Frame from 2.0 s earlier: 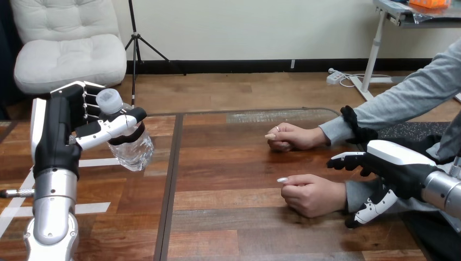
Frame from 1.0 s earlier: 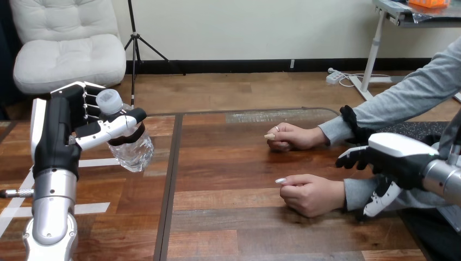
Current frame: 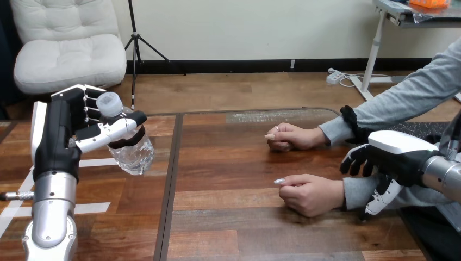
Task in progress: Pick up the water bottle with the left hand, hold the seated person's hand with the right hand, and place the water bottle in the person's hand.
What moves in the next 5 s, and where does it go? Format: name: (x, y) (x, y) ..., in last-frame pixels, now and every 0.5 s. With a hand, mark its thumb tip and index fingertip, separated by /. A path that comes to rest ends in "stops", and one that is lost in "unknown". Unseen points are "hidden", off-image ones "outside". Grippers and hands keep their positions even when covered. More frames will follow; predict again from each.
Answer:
right robot hand: (362, 218)/(342, 171) (362, 221)/(344, 176) (360, 220)/(344, 176) (359, 222)/(343, 176) (354, 221)/(339, 177) (343, 221)/(328, 178) (340, 217)/(328, 177) (336, 215)/(328, 176) (333, 214)/(326, 175) stops
person's left hand (nearer, blue thumbnail): (277, 182)/(287, 191) (275, 182)/(286, 191) (275, 182)/(286, 191) (274, 182)/(285, 191) (274, 182)/(285, 192) (273, 184)/(284, 193) (271, 187)/(282, 194) (268, 189)/(280, 195) stops

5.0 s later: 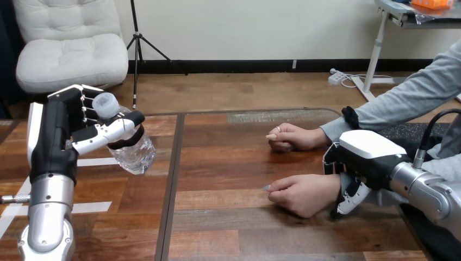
person's left hand (nearer, blue thumbnail): (266, 188)/(277, 195) (266, 187)/(277, 195) (267, 187)/(279, 195) (268, 187)/(279, 195) (268, 187)/(279, 195) (269, 187)/(280, 194) (269, 187)/(280, 195) (269, 188)/(280, 195) (270, 190)/(281, 197) (270, 191)/(281, 198) (273, 197)/(284, 203)

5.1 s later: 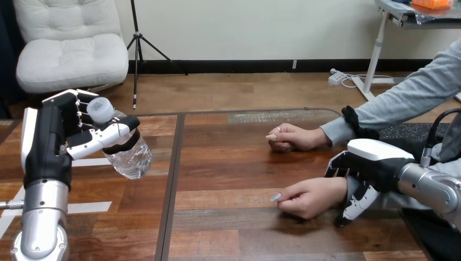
right robot hand: (338, 224)/(327, 178) (340, 226)/(328, 180) (341, 227)/(329, 179) (341, 228)/(330, 179) (341, 228)/(332, 179) (342, 227)/(334, 178) (346, 226)/(338, 178) (349, 225)/(341, 177) (351, 224)/(342, 177) (350, 219)/(340, 174) (347, 209)/(336, 171)
person's left hand (nearer, blue thumbnail): (274, 198)/(285, 204) (275, 197)/(285, 203) (273, 193)/(284, 200) (271, 190)/(283, 197) (270, 189)/(282, 196) (271, 188)/(282, 196) (271, 188)/(283, 195) (272, 188)/(283, 195) (273, 187)/(284, 195) (271, 188)/(282, 195) (269, 191)/(281, 196)

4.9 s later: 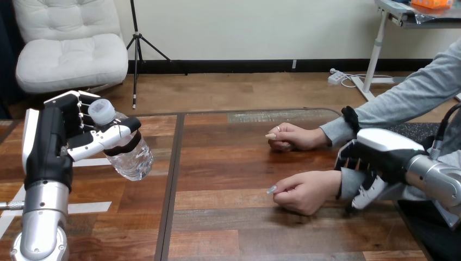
person's left hand (nearer, blue thumbnail): (269, 190)/(281, 196) (268, 192)/(280, 197) (267, 191)/(279, 196) (263, 185)/(276, 191) (264, 182)/(277, 189) (267, 184)/(278, 191) (267, 185)/(278, 192) (266, 186)/(278, 193) (266, 185)/(277, 192) (266, 183)/(277, 190) (266, 180)/(277, 188)

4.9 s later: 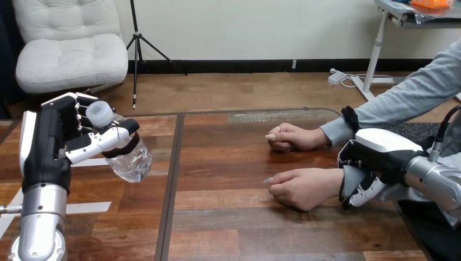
right robot hand: (344, 205)/(341, 169) (344, 204)/(341, 167) (344, 204)/(341, 167) (344, 205)/(342, 167) (345, 207)/(343, 167) (345, 205)/(343, 165) (344, 203)/(343, 163) (345, 201)/(343, 162) (345, 198)/(343, 159) (345, 195)/(344, 155) (347, 195)/(345, 153)
person's left hand (nearer, blue thumbnail): (266, 181)/(277, 189) (266, 178)/(277, 187) (266, 177)/(277, 186) (267, 175)/(277, 185) (269, 174)/(278, 183) (268, 172)/(277, 181) (268, 171)/(277, 180) (267, 171)/(276, 180) (267, 168)/(276, 178) (268, 163)/(277, 172) (270, 164)/(279, 171)

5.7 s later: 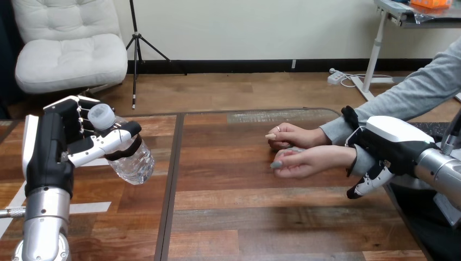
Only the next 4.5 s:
person's left hand (nearer, blue thumbnail): (273, 166)/(282, 170) (274, 162)/(283, 169) (272, 156)/(279, 164) (271, 157)/(279, 165) (270, 156)/(278, 164) (270, 153)/(277, 161) (270, 154)/(273, 162) (271, 155)/(267, 163) (272, 156)/(261, 166) (272, 157)/(258, 172)

